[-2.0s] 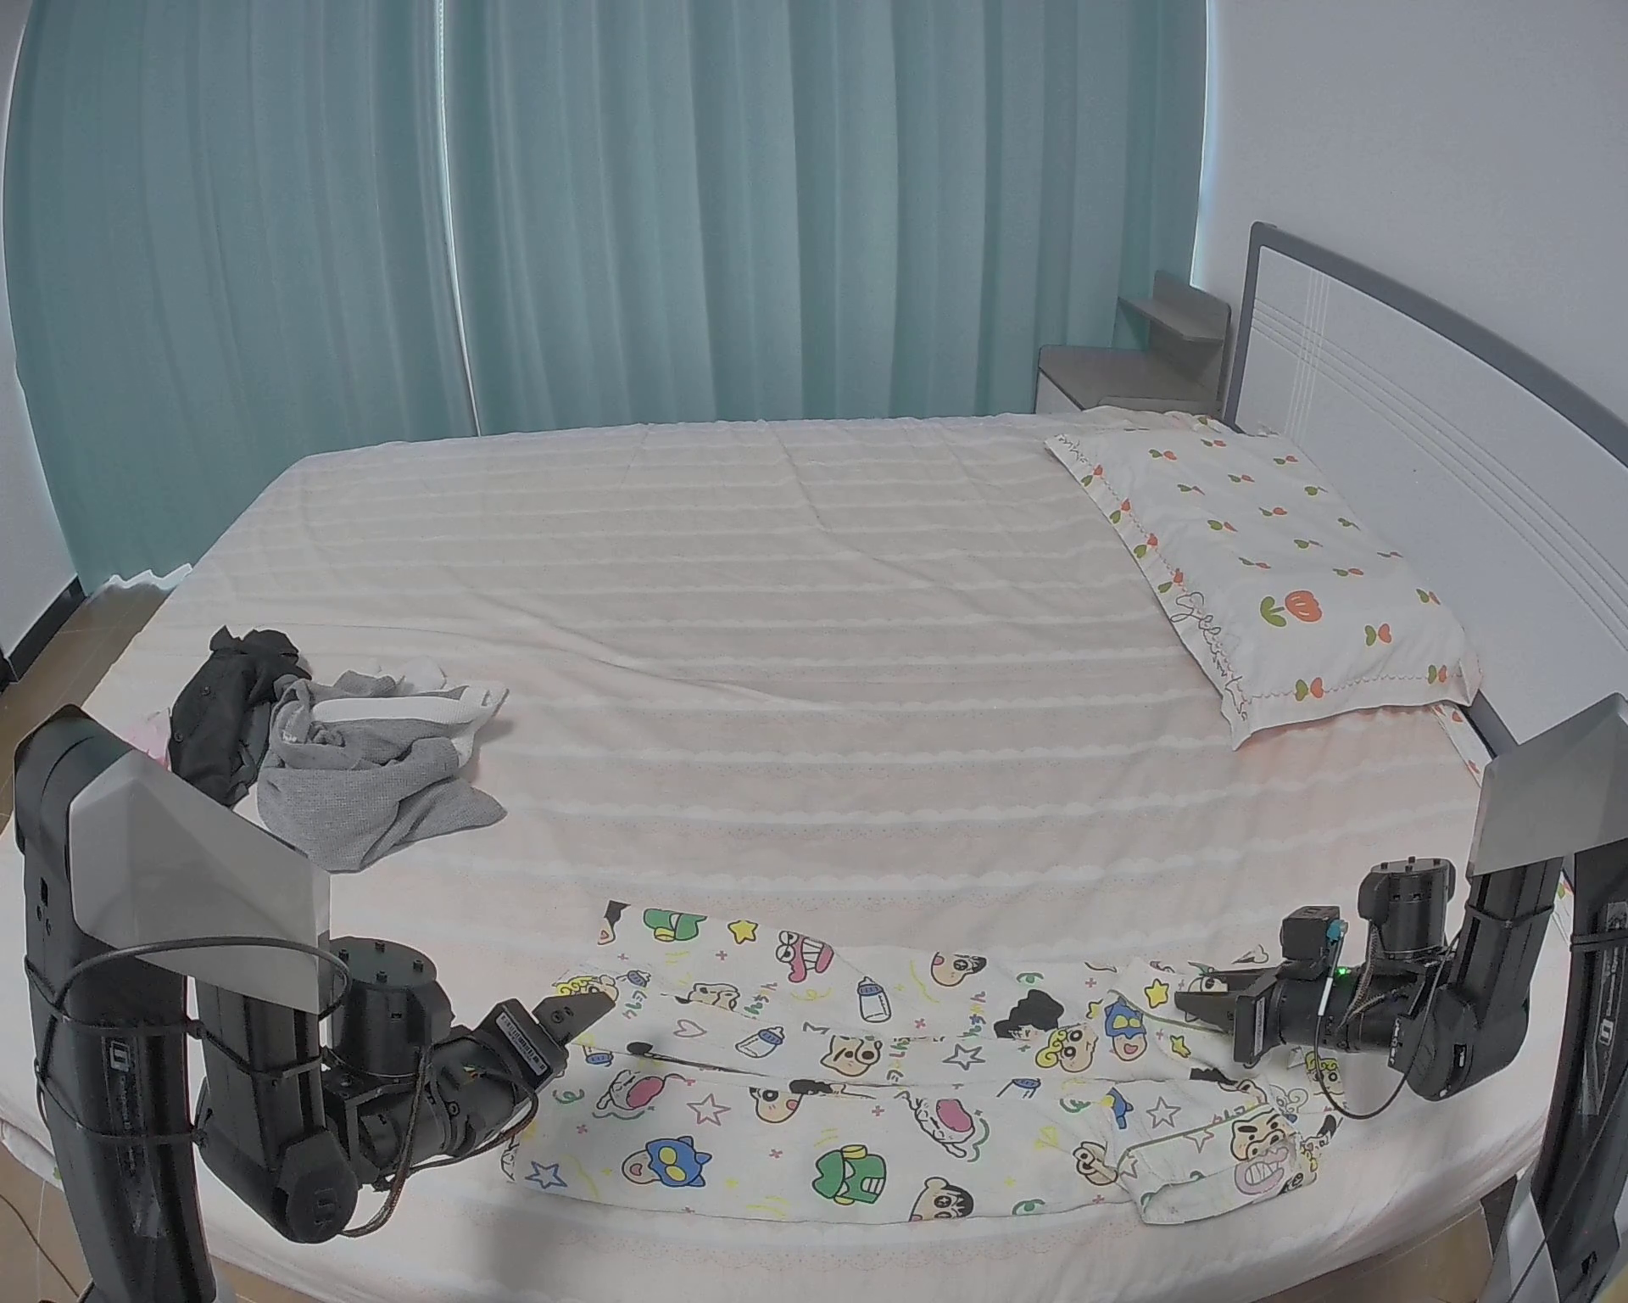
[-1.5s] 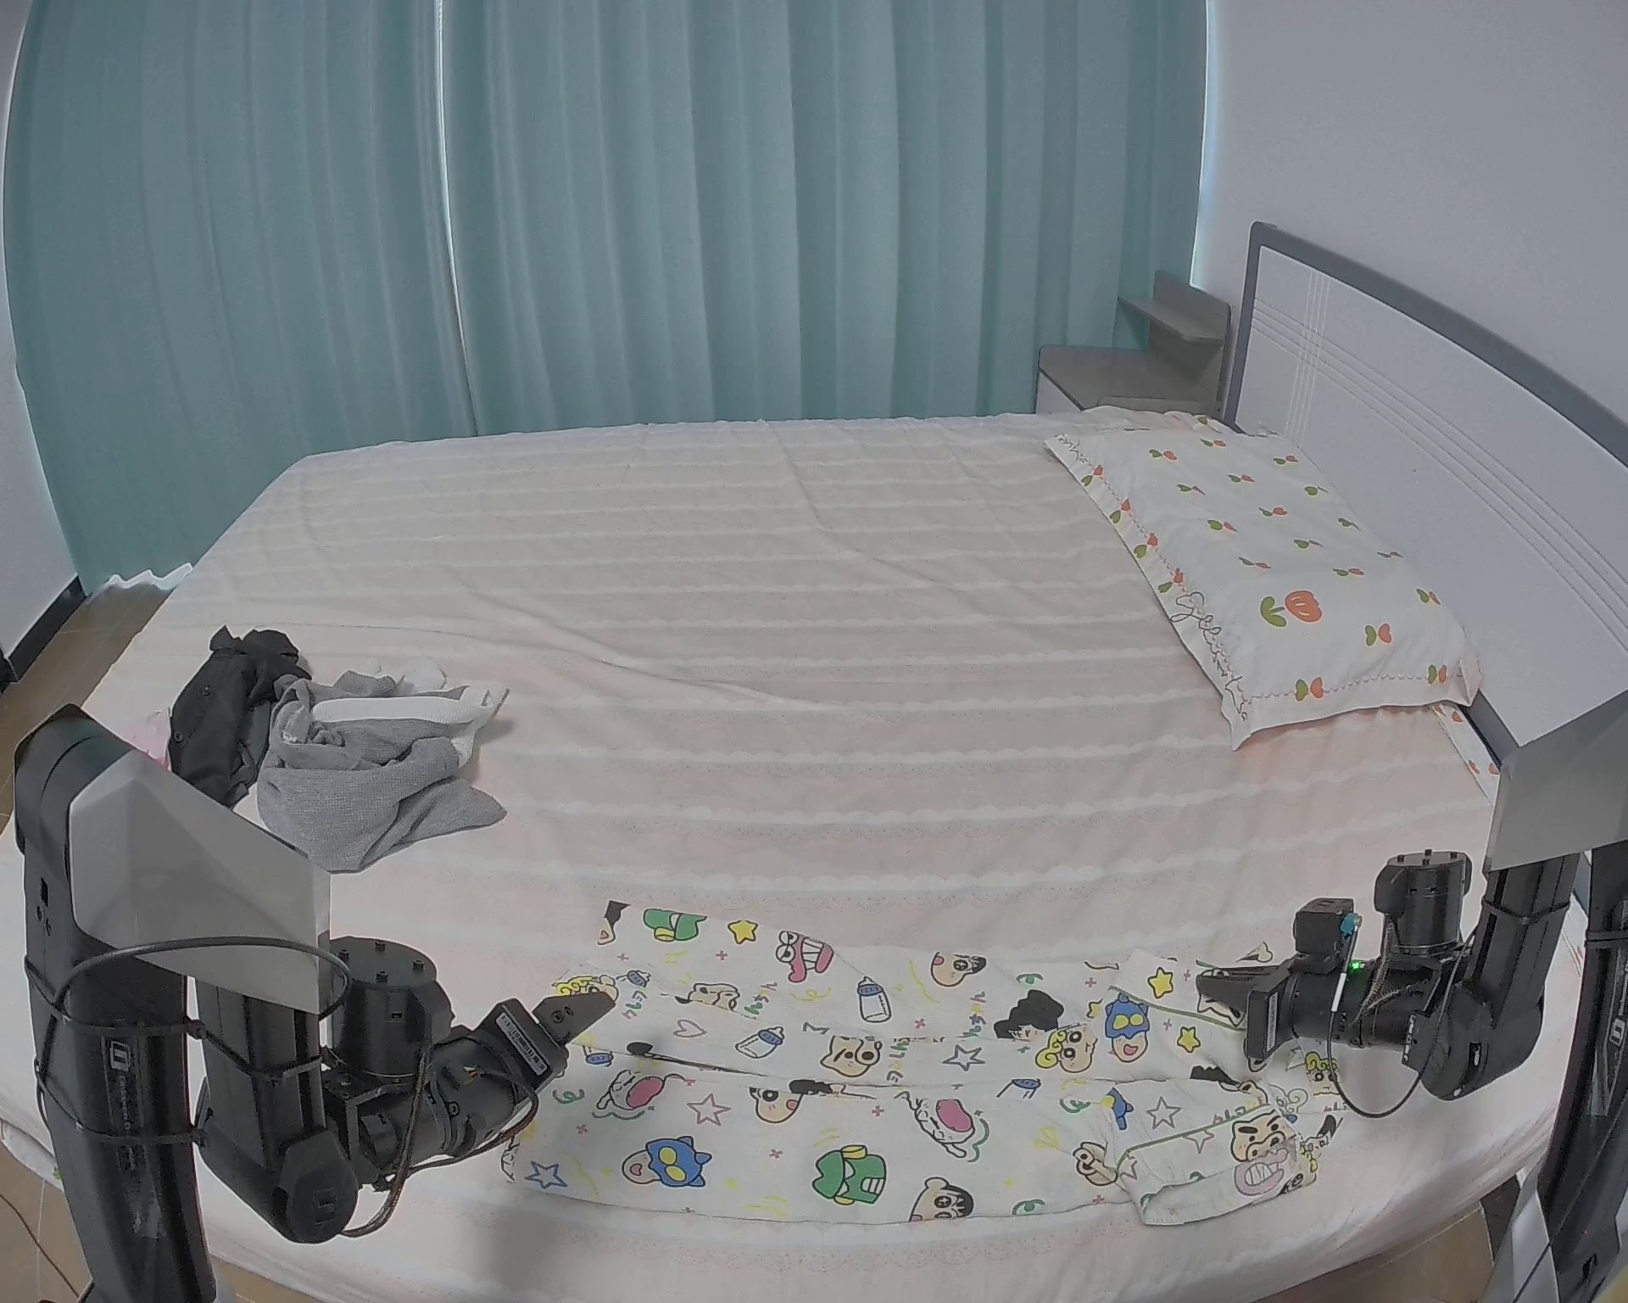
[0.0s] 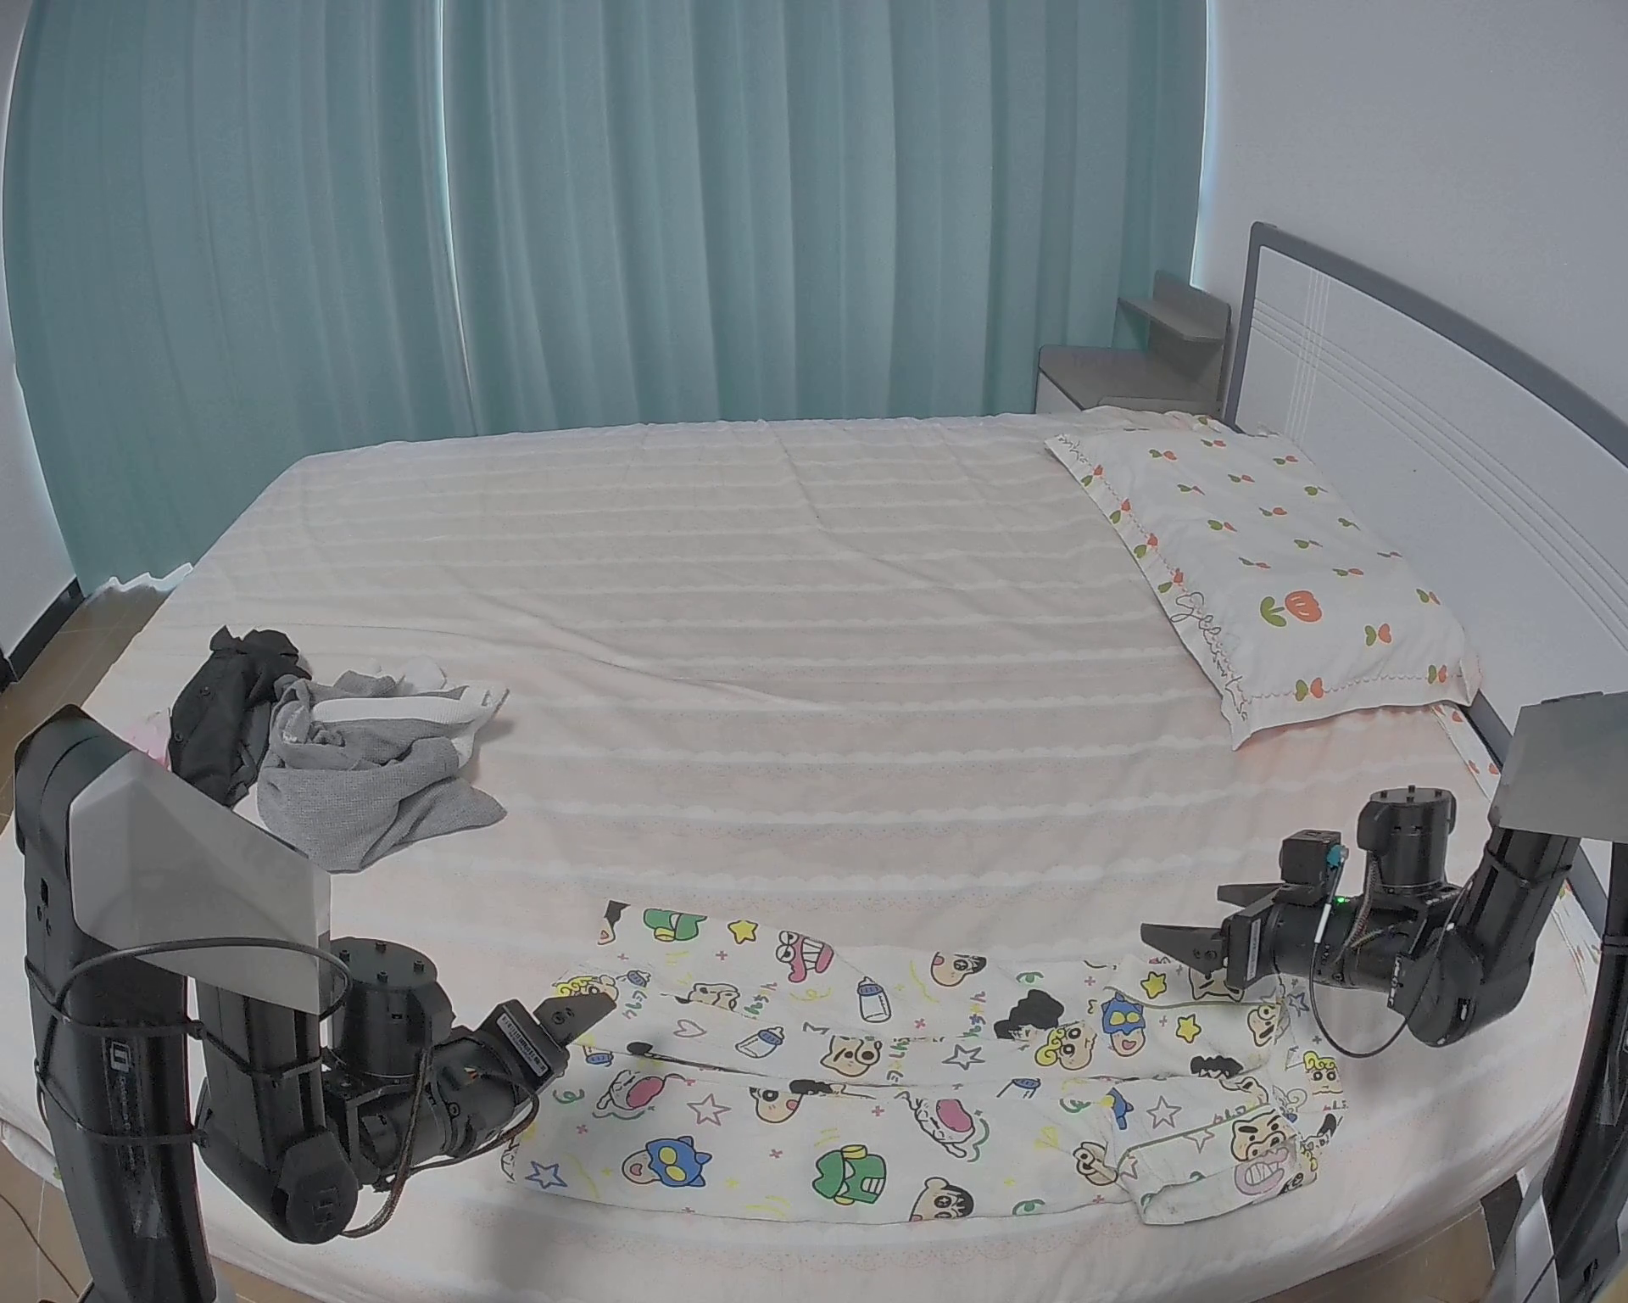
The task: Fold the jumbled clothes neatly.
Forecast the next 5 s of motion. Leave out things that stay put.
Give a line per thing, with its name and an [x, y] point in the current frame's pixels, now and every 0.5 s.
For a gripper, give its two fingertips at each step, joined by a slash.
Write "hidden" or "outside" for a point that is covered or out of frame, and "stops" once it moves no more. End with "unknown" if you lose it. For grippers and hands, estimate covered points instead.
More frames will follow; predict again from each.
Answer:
robot's right gripper: [1139, 935]/[1213, 902] [1092, 989]/[1162, 943] [1083, 1010]/[1151, 958] [1074, 1020]/[1134, 970] [1105, 988]/[1109, 985] [1102, 973]/[1111, 966] [1069, 1008]/[1139, 955] [1097, 999]/[1114, 985] [1099, 983]/[1102, 980] [1079, 963]/[1082, 960] [1057, 974]/[1129, 920]

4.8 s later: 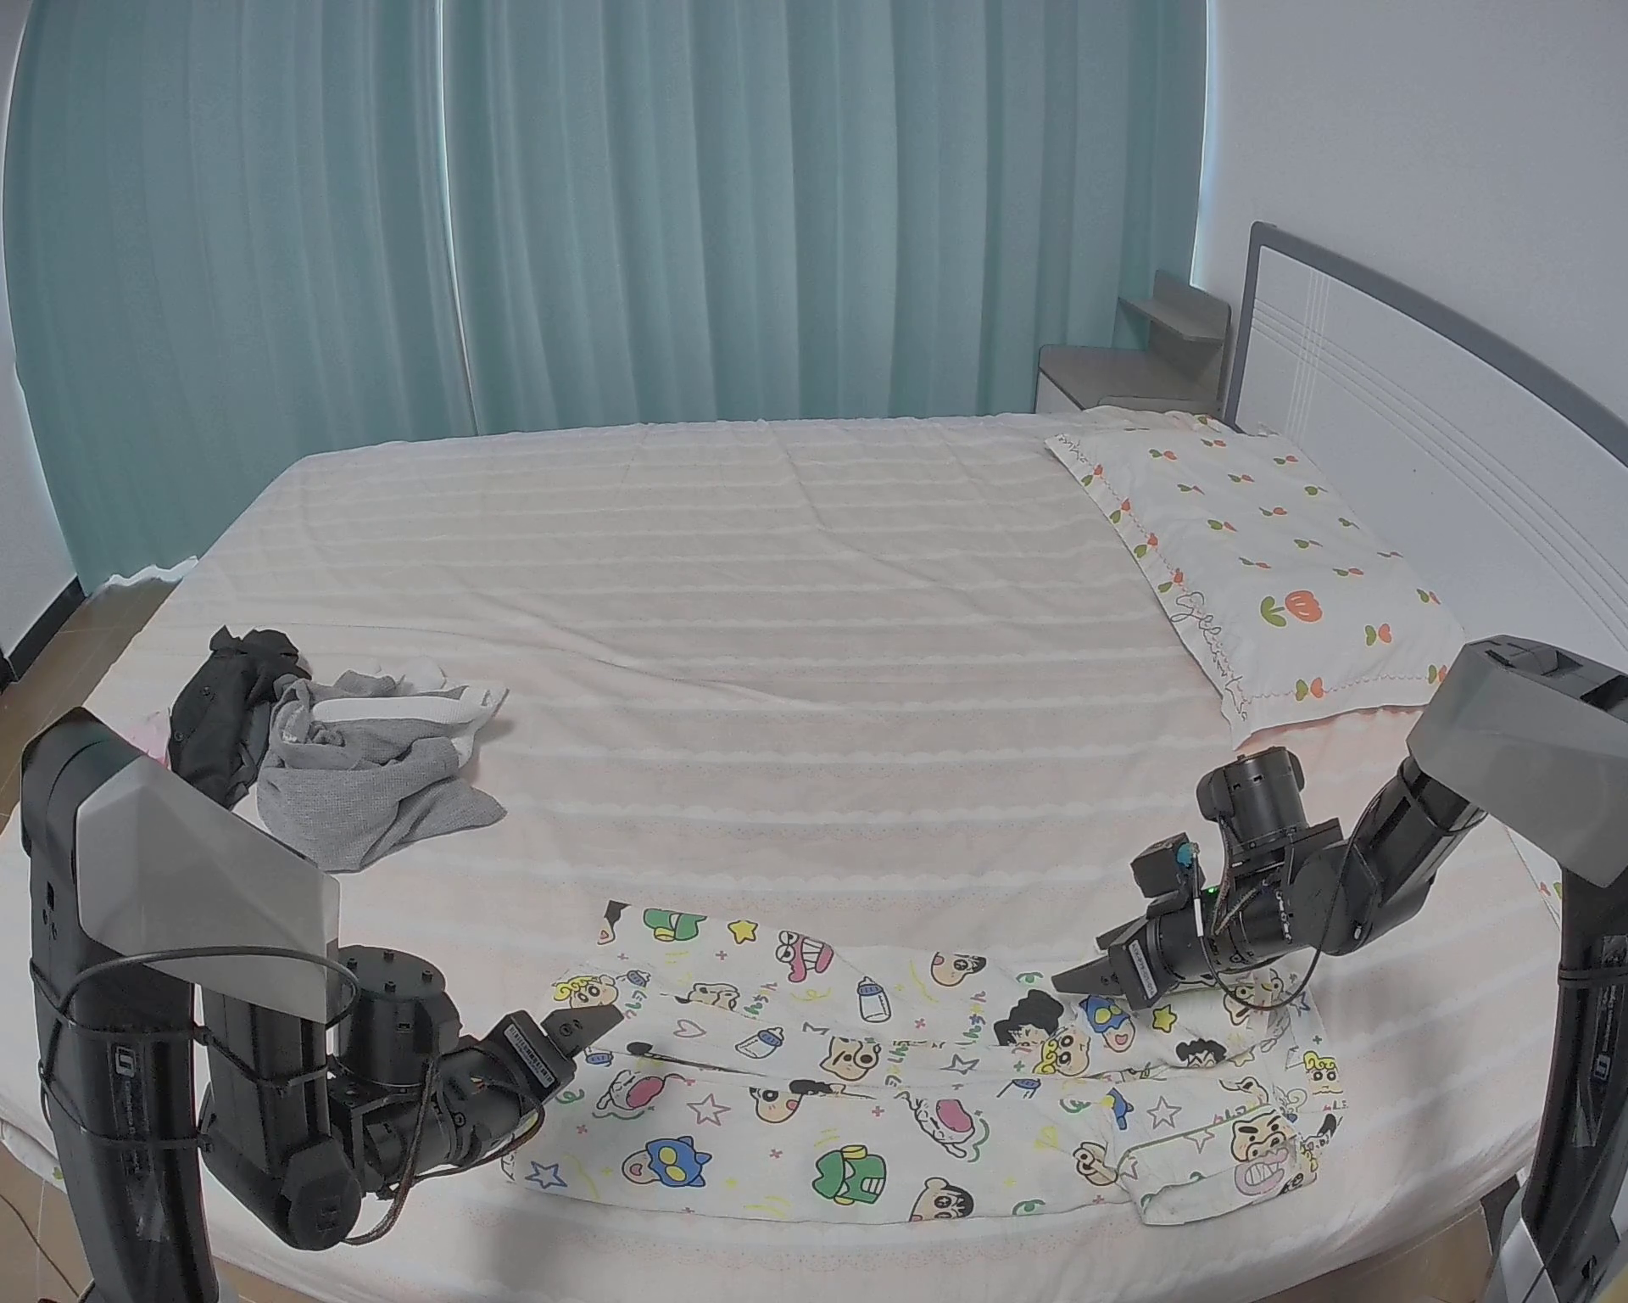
robot's left gripper: [540, 1083]/[614, 1016] [541, 1083]/[614, 1016] [541, 1083]/[614, 1015] [539, 1082]/[612, 1014] [513, 967]/[599, 911] [532, 968]/[639, 955] [562, 978]/[663, 980] [594, 997]/[608, 997] [591, 945]/[596, 945] [610, 886]/[615, 886] [599, 932]/[604, 932]
robot's right gripper: [1053, 979]/[1108, 936] [1088, 986]/[1165, 945] [1144, 1000]/[1218, 979] [1180, 958]/[1254, 952] [1241, 987]/[1282, 1006] [1271, 1026]/[1290, 1039] [1263, 1064]/[1283, 1068] stops

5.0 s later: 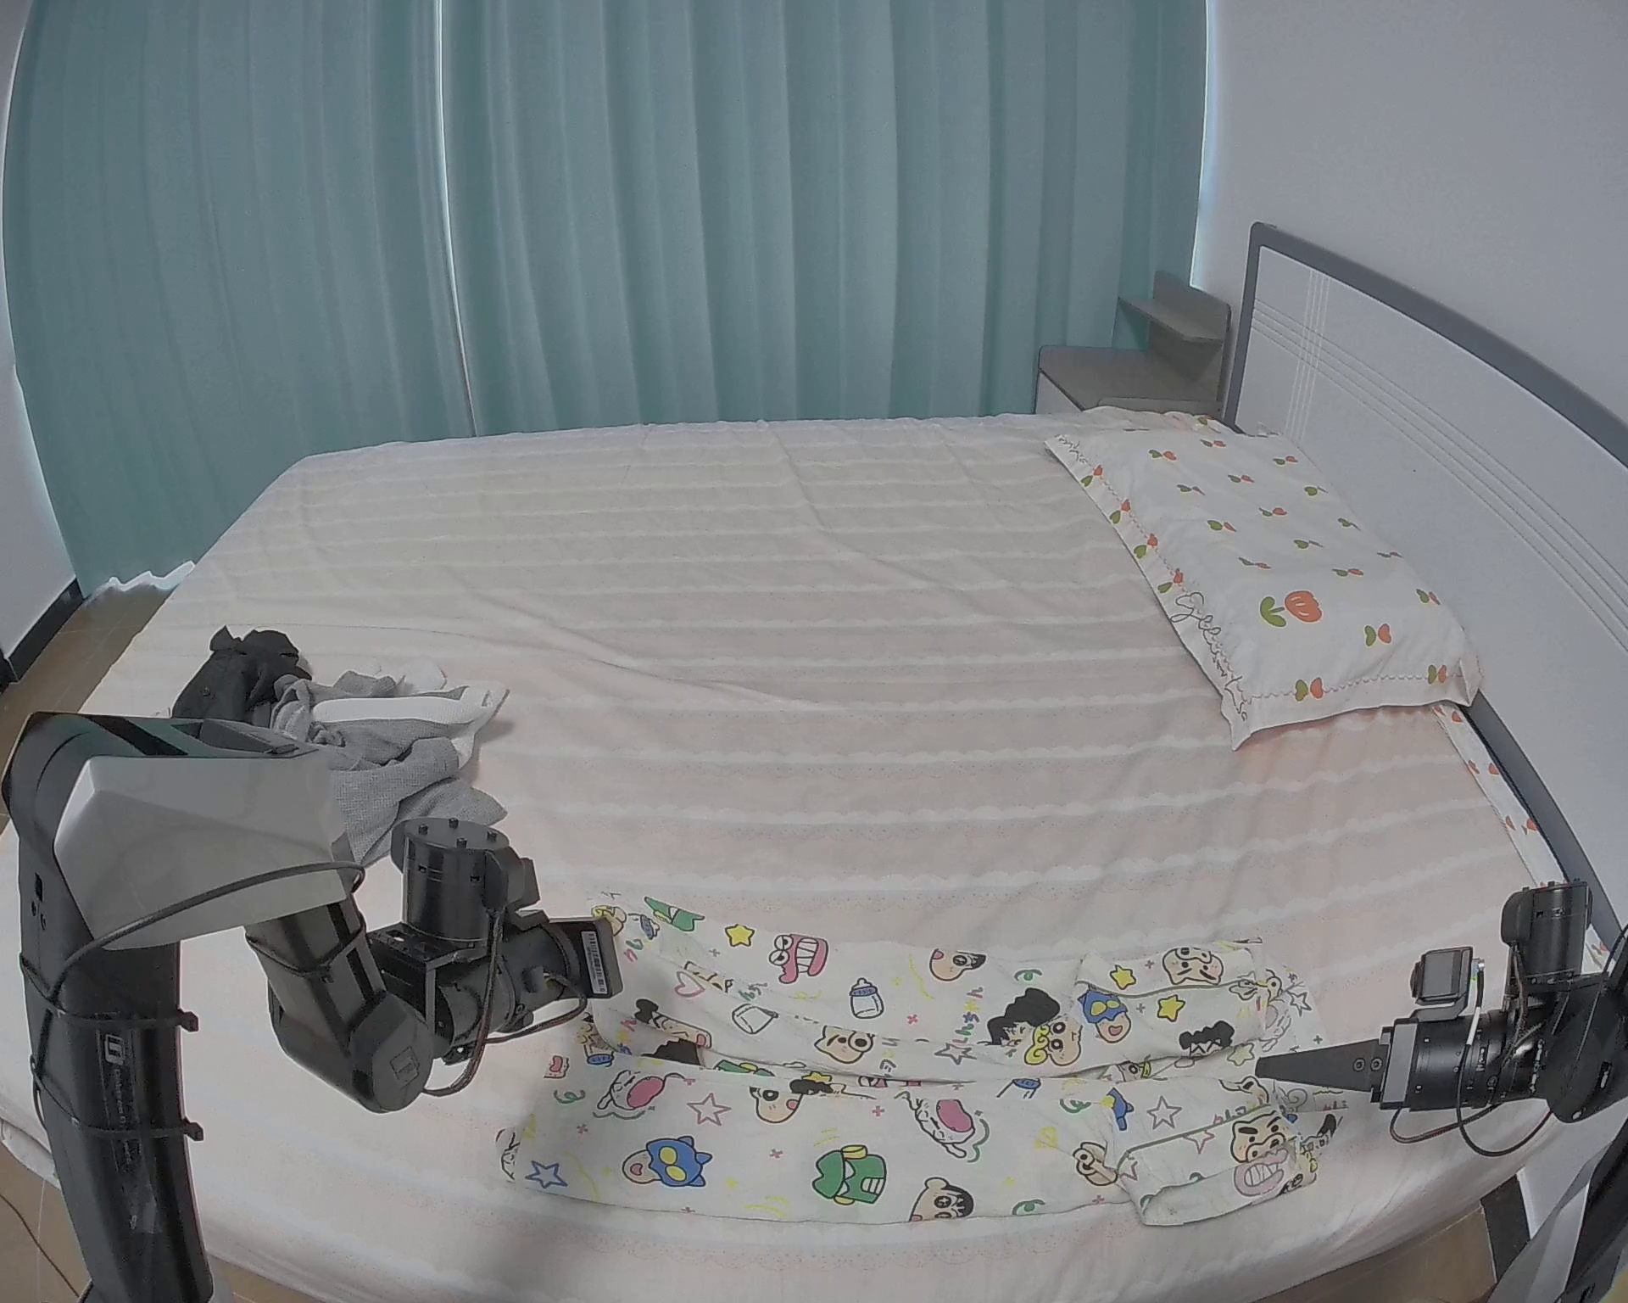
white cartoon-print shirt: [918, 1069] [910, 1059] [906, 1055] [911, 1062] [920, 1074] [921, 1077] [921, 1077] [921, 1077] [921, 1077] [902, 1072] [872, 1064]
robot's left gripper: [599, 932]/[604, 932] [600, 876]/[605, 875] [614, 823]/[619, 822] [595, 874]/[600, 873] [572, 981]/[576, 981] [558, 1041]/[589, 1045] [492, 1045]/[599, 1035] [522, 1003]/[622, 981] [566, 1037]/[670, 1031] [611, 1043]/[649, 1042] [595, 1025]/[602, 1024]

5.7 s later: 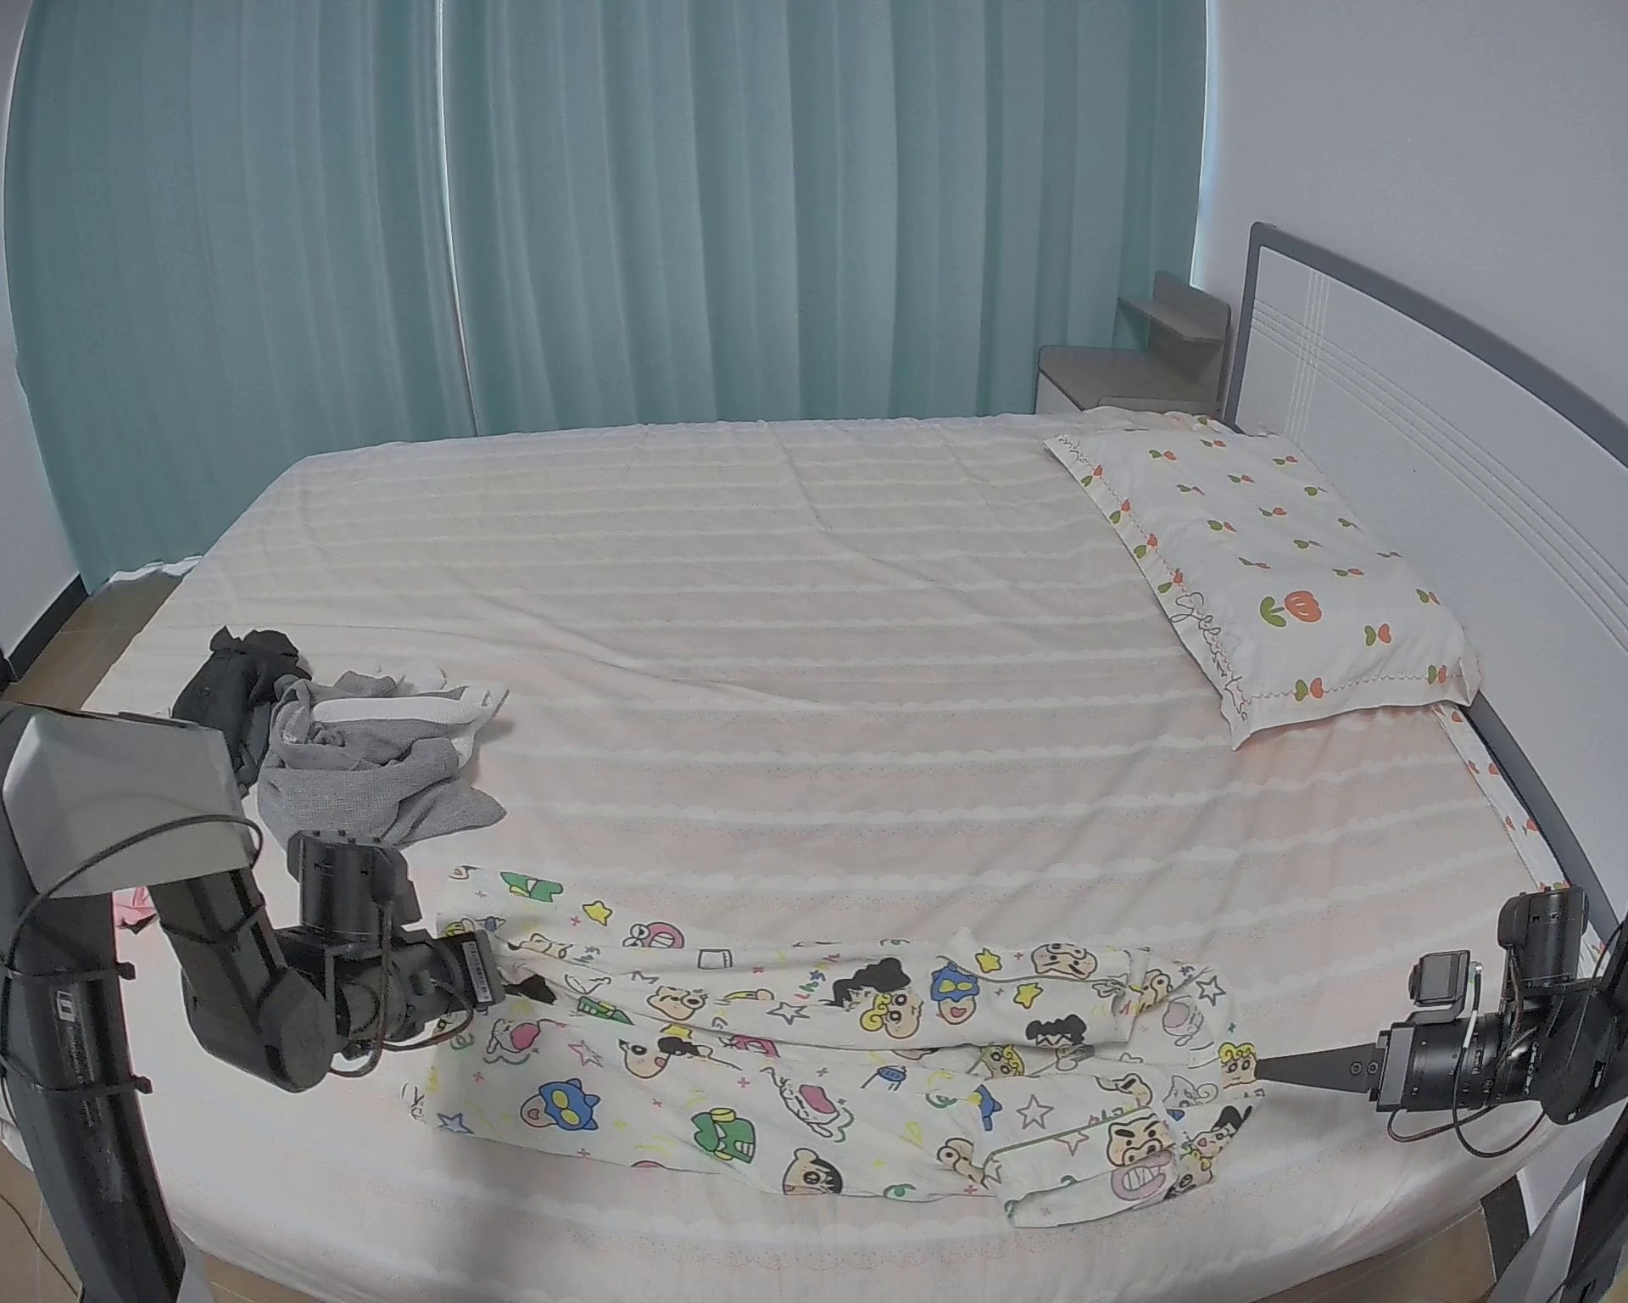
white cartoon-print shirt: [829, 1054] [711, 1041] [593, 1028] [596, 1030] [632, 1037] [674, 1046] [689, 1046] [697, 1038] [724, 1030] [767, 1030] [806, 1036]
robot's left gripper: [465, 955]/[471, 954] [296, 911]/[301, 909] [182, 894]/[187, 892] [283, 853]/[289, 852] [574, 884]/[582, 883] [704, 950]/[816, 926] [669, 938]/[817, 900] [572, 972]/[717, 927] [540, 964]/[674, 908] [538, 973]/[659, 912] [623, 938]/[725, 877]

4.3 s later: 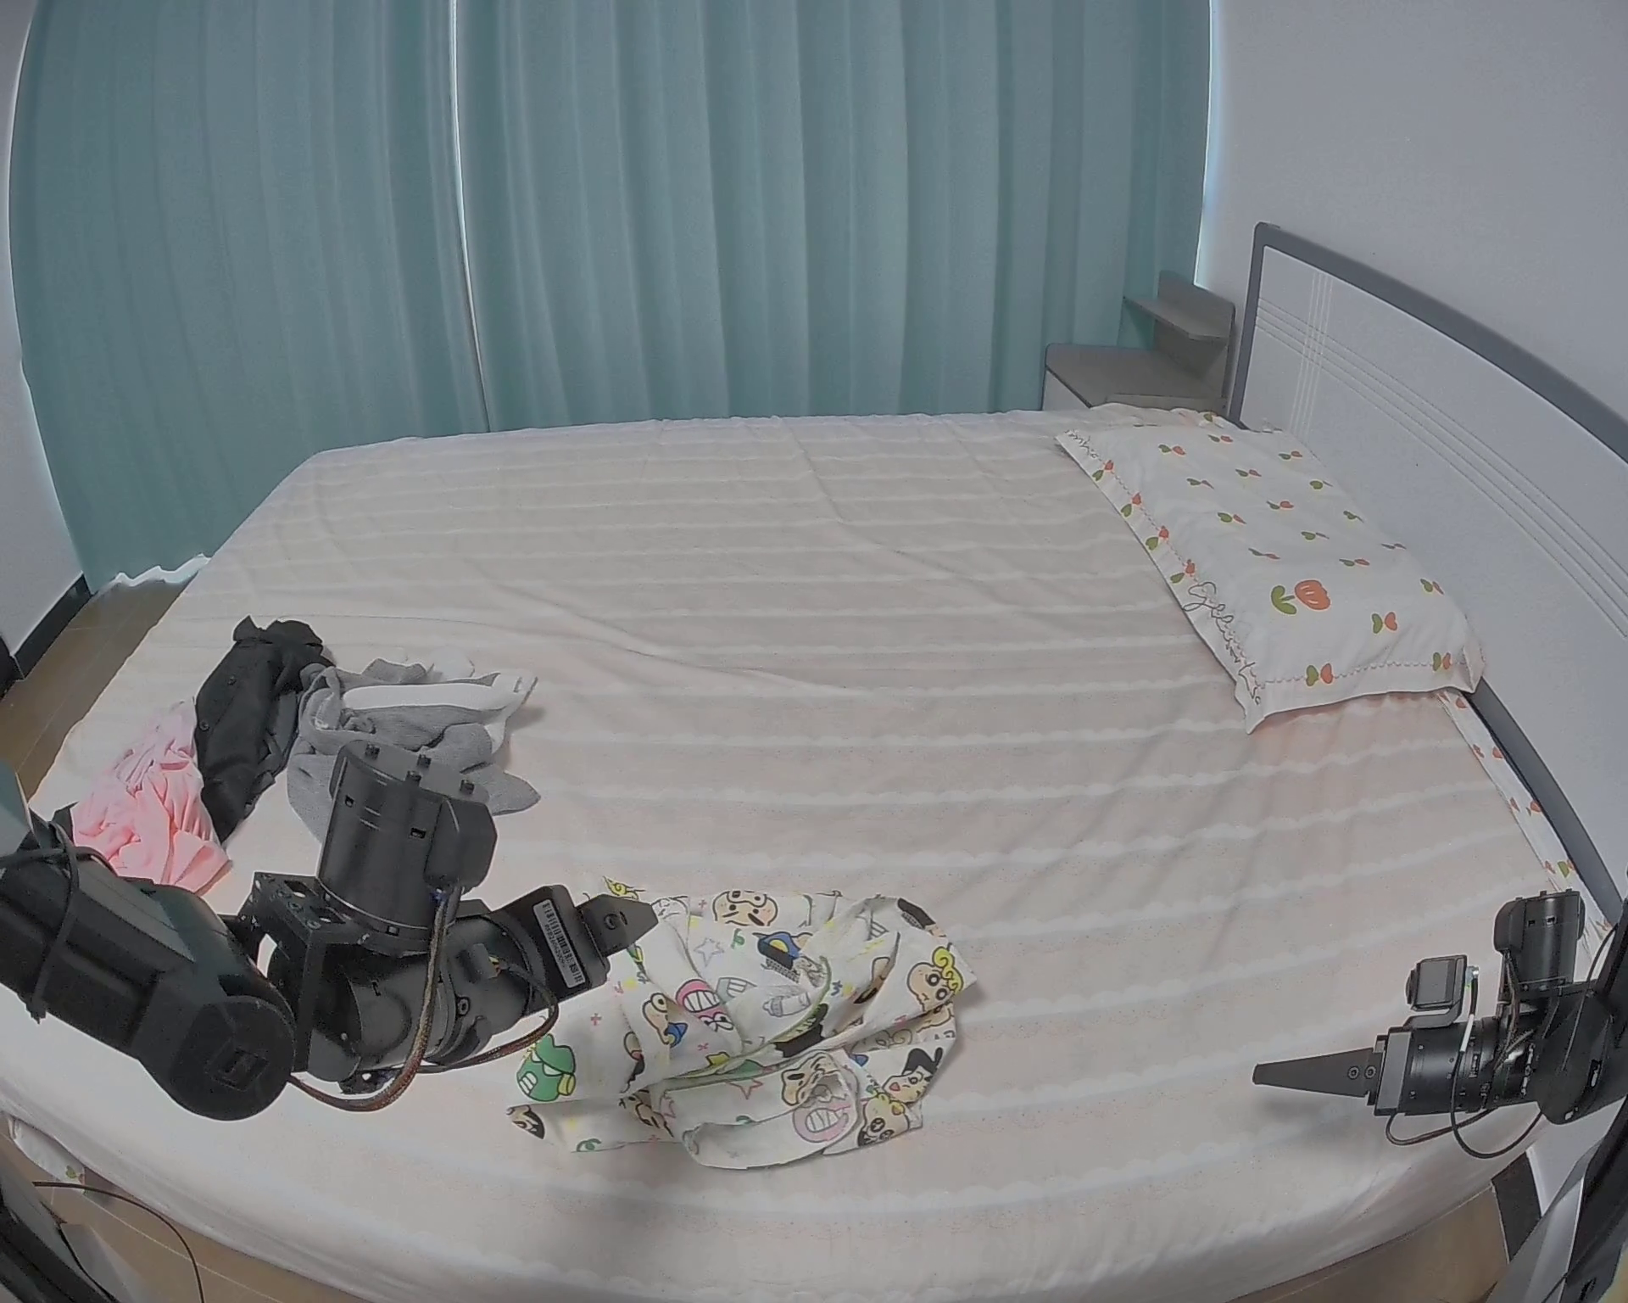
white cartoon-print shirt: [740, 1026] [806, 1036] stops
robot's left gripper: [518, 981]/[645, 924] [600, 953]/[709, 891] [635, 938]/[714, 890] [654, 901]/[658, 898] [736, 903]/[742, 900] [912, 859]/[919, 856] [982, 924]/[989, 922] [903, 944]/[1047, 899] [671, 908]/[794, 844] [588, 943]/[672, 860] [573, 999]/[647, 916]
robot's right gripper: [1256, 1072]/[1278, 1074] [1256, 1073]/[1278, 1074] [1253, 1067]/[1277, 1060] [1250, 1067]/[1274, 1060] [1249, 1067]/[1274, 1060] [1249, 1067]/[1274, 1059] [1249, 1067]/[1274, 1060] [1249, 1067]/[1274, 1060] [1247, 1026]/[1270, 1036] [1075, 863]/[1117, 897] [928, 949]/[986, 970]

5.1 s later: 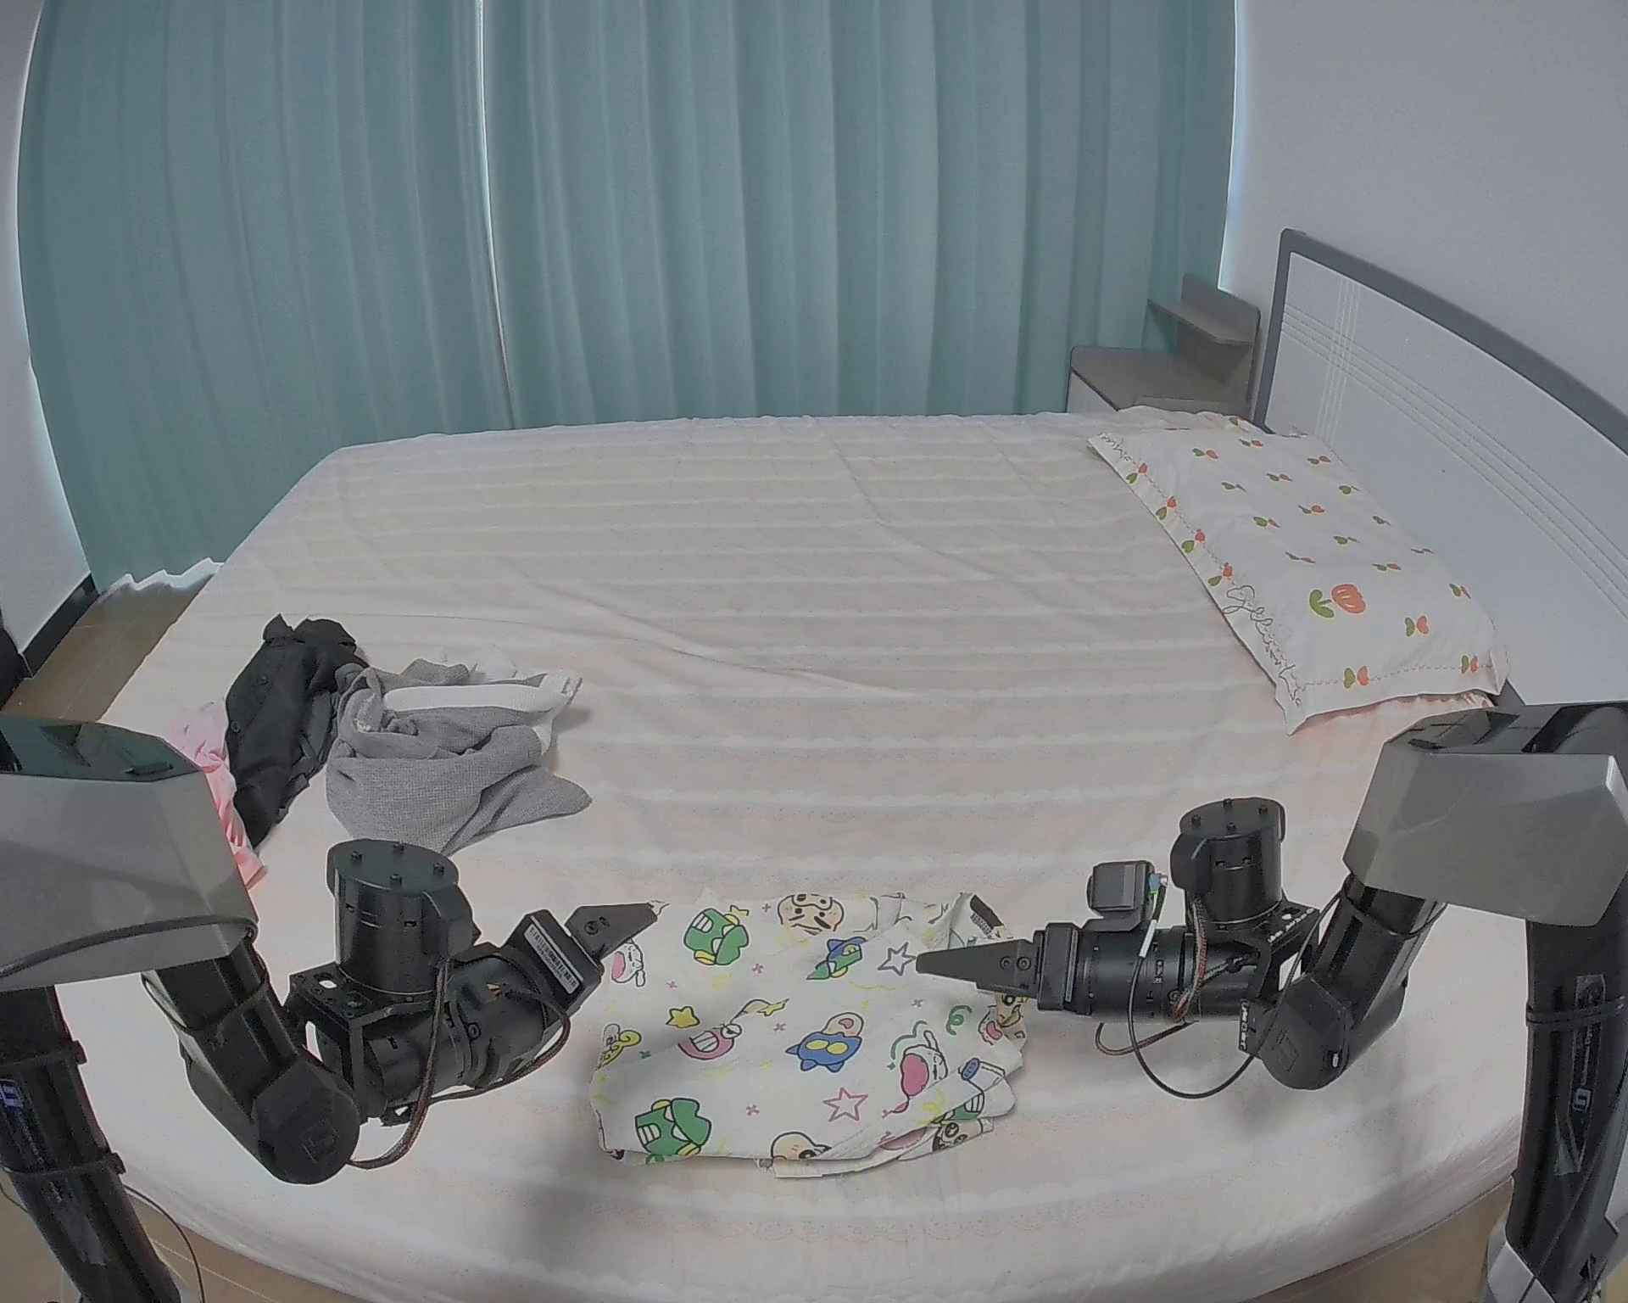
robot's left gripper: [573, 1003]/[647, 919] [576, 1004]/[650, 921] [577, 1003]/[651, 920] [578, 1005]/[653, 923] [578, 1010]/[652, 929] [575, 1014]/[650, 933] [574, 1015]/[649, 933] [569, 1021]/[644, 940] [563, 1025]/[635, 944] stops
robot's right gripper: [924, 962]/[983, 980] [938, 960]/[996, 976] [927, 999]/[989, 1002] [952, 1018]/[964, 1017] [997, 1032]/[1000, 1032] [1027, 1091]/[1029, 1089] [1008, 1056]/[1071, 1024] [892, 905]/[973, 901] [863, 949]/[949, 949] [886, 966]/[972, 967] [928, 967]/[932, 967]

